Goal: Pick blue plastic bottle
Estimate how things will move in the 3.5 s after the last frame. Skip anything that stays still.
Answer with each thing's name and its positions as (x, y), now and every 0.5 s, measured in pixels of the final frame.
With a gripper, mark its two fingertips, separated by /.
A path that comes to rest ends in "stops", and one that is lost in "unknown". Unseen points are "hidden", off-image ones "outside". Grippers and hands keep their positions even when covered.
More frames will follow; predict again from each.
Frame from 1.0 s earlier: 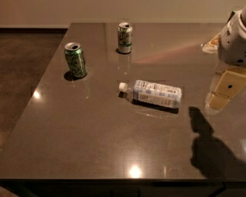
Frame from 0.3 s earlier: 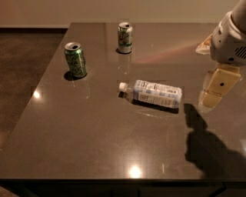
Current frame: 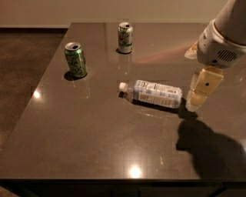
blue-labelled plastic bottle: (153, 94) (153, 94) (153, 94) (153, 94) (152, 93) (154, 82) (156, 76) (157, 73)
robot gripper: (191, 109)/(186, 56) (175, 108)/(172, 62) (162, 109)/(160, 69) (154, 107)/(153, 76) (151, 102)/(151, 84) (153, 92)/(152, 73) (155, 86)/(154, 67) (157, 83)/(155, 63)

